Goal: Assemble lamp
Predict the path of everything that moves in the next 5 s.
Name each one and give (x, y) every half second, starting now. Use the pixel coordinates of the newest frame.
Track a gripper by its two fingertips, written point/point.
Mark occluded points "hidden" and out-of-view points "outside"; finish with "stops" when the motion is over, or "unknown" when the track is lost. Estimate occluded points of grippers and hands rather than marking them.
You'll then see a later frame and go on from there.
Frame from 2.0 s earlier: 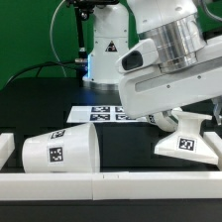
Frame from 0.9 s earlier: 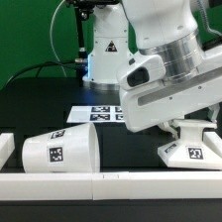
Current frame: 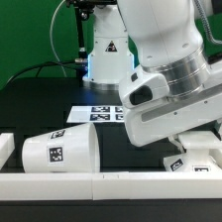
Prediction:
gripper: (189, 150)/(213, 141) (184, 151)/outside (162, 137)/(204, 122) (163, 134)/(206, 119) (156, 114)/(197, 106) (157, 120)/(193, 105) (172, 121)/(201, 108) (165, 116)/(197, 106) (164, 99)/(196, 98) (162, 98)/(194, 98) (173, 92)/(207, 97)

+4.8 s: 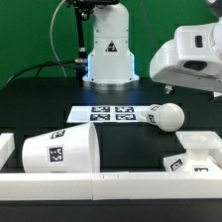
white lamp bulb: (165, 117) (165, 117) (165, 117) (165, 117) (165, 117) (173, 101) (180, 86) (187, 76) (209, 54) (210, 65) (206, 76)
gripper: (173, 92)/(206, 97) (158, 93)/(190, 99) (154, 96)/(188, 102) (156, 111)/(189, 116) (153, 113)/(184, 117) (156, 114)/(182, 116) (172, 88)/(204, 90) (173, 72)/(206, 72) (193, 50)/outside (192, 60)/outside (174, 60)/(216, 48)

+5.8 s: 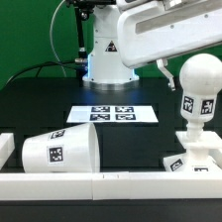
white lamp base: (198, 158) (198, 158) (198, 158) (195, 157) (194, 158) (193, 158) (193, 158) (194, 158) (197, 158) stops
white lamp bulb: (200, 93) (203, 95) (205, 99) (201, 107) (199, 111) (199, 111) (199, 111) (201, 111) (203, 111) (204, 111) (202, 111)
gripper: (182, 88)/outside (185, 89)/outside (187, 91)/outside (184, 104)/outside (181, 105)/outside (171, 98)/(219, 89) (172, 99)/(219, 89) (178, 96)/outside (183, 100)/outside (185, 100)/outside (186, 98)/outside

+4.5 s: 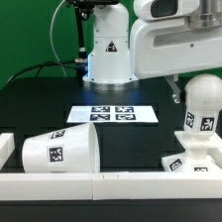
gripper: (185, 100)/outside (186, 98)/outside (187, 100)/(219, 98) (176, 93)/outside (178, 97)/outside (180, 105)/outside (186, 102)/outside (192, 101)/outside (179, 99)/outside (182, 101)/outside (188, 105)/(220, 99)

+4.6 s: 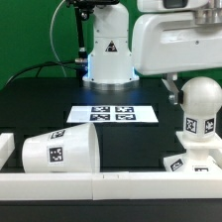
gripper: (182, 102)/outside (188, 105)/(219, 99) (181, 103)/outside (181, 102)/(217, 105) (177, 100)/(220, 105) (178, 107)/outside (181, 104)/(217, 96) (184, 104)/(215, 97) (181, 101)/outside (184, 96)/outside (195, 97)/(220, 105)

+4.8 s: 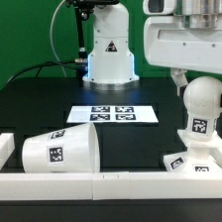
white lamp base: (199, 157) (196, 157) (192, 158) (190, 158) (190, 158) (191, 158) (194, 158) (197, 158) stops
white lamp bulb: (203, 112) (199, 113) (195, 113) (193, 114) (193, 114) (195, 114) (200, 114) (202, 114) (201, 114) stops
gripper: (189, 97)/outside (210, 97)/(219, 104) (220, 96)/(218, 101) (204, 96)/(216, 104) (184, 94)/(216, 99) (178, 101)/outside (182, 106)/outside (182, 105)/(220, 103) (185, 105)/outside (196, 103)/outside (208, 103)/outside

